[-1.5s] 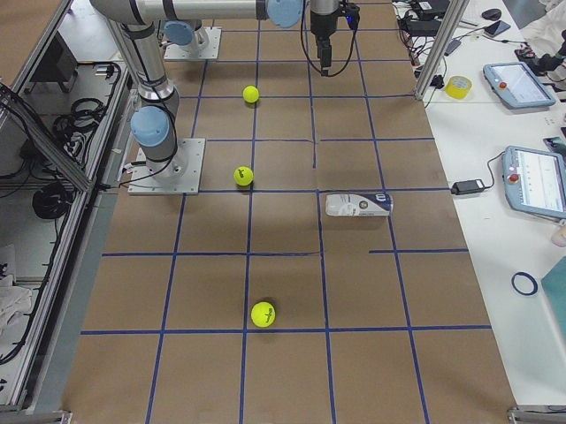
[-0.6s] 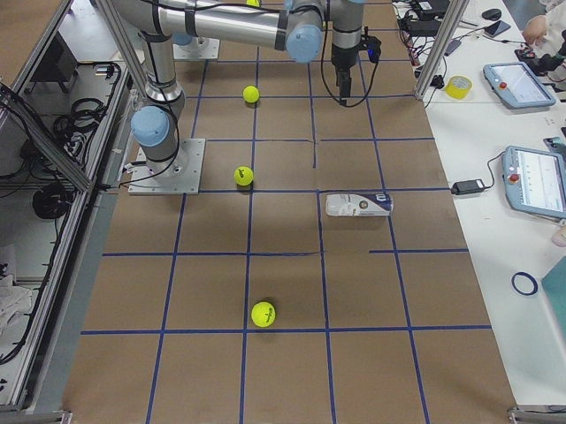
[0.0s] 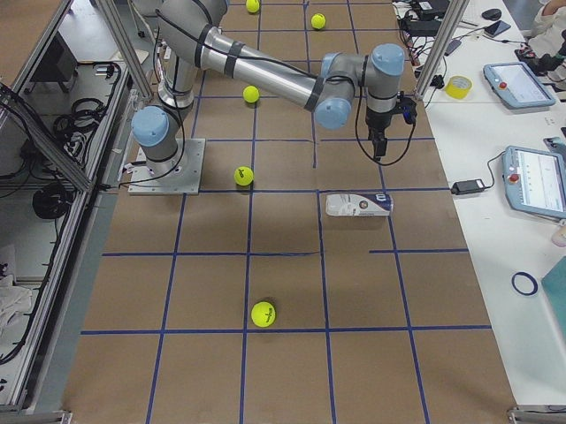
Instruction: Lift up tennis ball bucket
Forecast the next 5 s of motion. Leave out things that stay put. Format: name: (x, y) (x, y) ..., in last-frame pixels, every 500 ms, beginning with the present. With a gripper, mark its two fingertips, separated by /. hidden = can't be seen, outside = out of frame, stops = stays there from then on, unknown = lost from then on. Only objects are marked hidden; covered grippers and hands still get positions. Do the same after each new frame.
white tennis ball can: (359, 205) (359, 205) (359, 205) (359, 205) (359, 197) (361, 177) (362, 157) (357, 133) (351, 111) (341, 102) (331, 94)
robot's right gripper: (371, 141)/(376, 160) (382, 178)/(388, 199) (380, 192)/(385, 213) (380, 196)/(385, 217) (380, 198)/(384, 217) (384, 190)/(389, 207) (384, 148)/(393, 163) (372, 117)/(386, 127) (355, 90)/(372, 96) (334, 75)/(351, 77) (319, 74)/(336, 73)

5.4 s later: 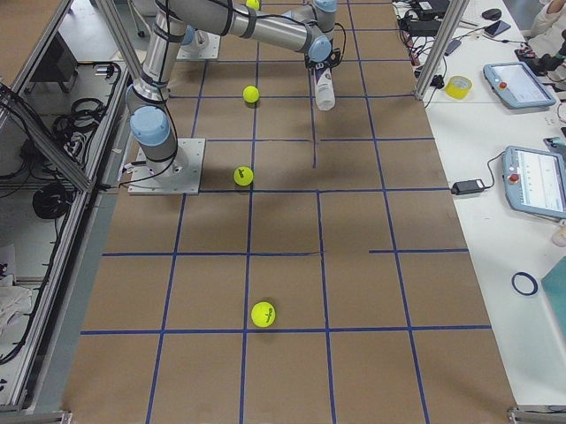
white tennis ball can: (324, 87) (319, 86) (315, 84) stops
robot's left gripper: outside outside outside outside outside outside outside (308, 21)/(309, 29) (309, 48)/(312, 53) (313, 63)/(316, 64) (313, 70)/(317, 68)
robot's right gripper: (313, 75)/(329, 73) (311, 76)/(326, 75) (308, 73)/(324, 72) (303, 63)/(322, 65) (306, 65)/(326, 66) (328, 60)/(349, 62) (340, 58)/(363, 64) (318, 45)/(341, 56) (317, 45)/(336, 61) (314, 41)/(328, 60) (309, 42)/(316, 62)

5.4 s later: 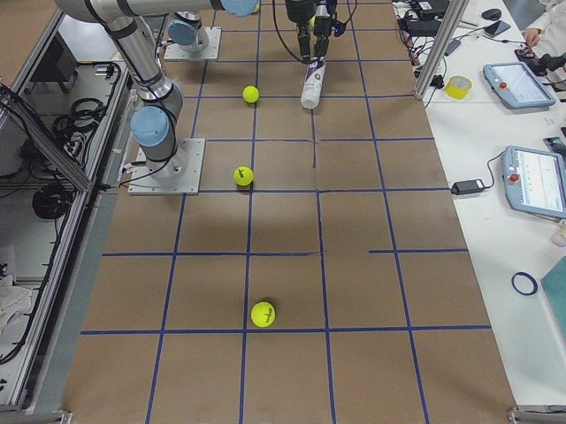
white tennis ball can: (313, 84) (317, 75) (320, 66) (327, 55) (335, 48) (340, 50) stops
robot's left gripper: (318, 68)/(321, 67) (323, 61)/(323, 61) (326, 49)/(326, 49) (335, 34)/(335, 34) (341, 32)/(341, 33) (345, 41)/(345, 42) (344, 43)/(344, 47) (344, 40)/(344, 48) (344, 39)/(344, 46) (345, 36)/(344, 43) (347, 32)/(346, 39)
robot's right gripper: (306, 42)/(307, 62) (302, 42)/(299, 61) stops

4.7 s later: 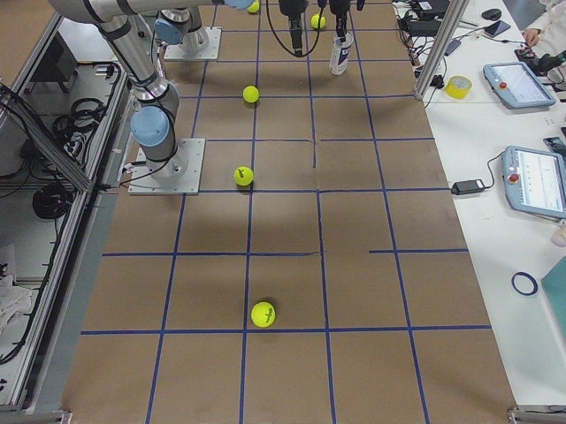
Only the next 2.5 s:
robot's left gripper: (345, 35)/(344, 42) (350, 27)/(350, 35) (352, 18)/(352, 28) (352, 13)/(351, 23) (336, 4)/(336, 16) outside/(314, 5)

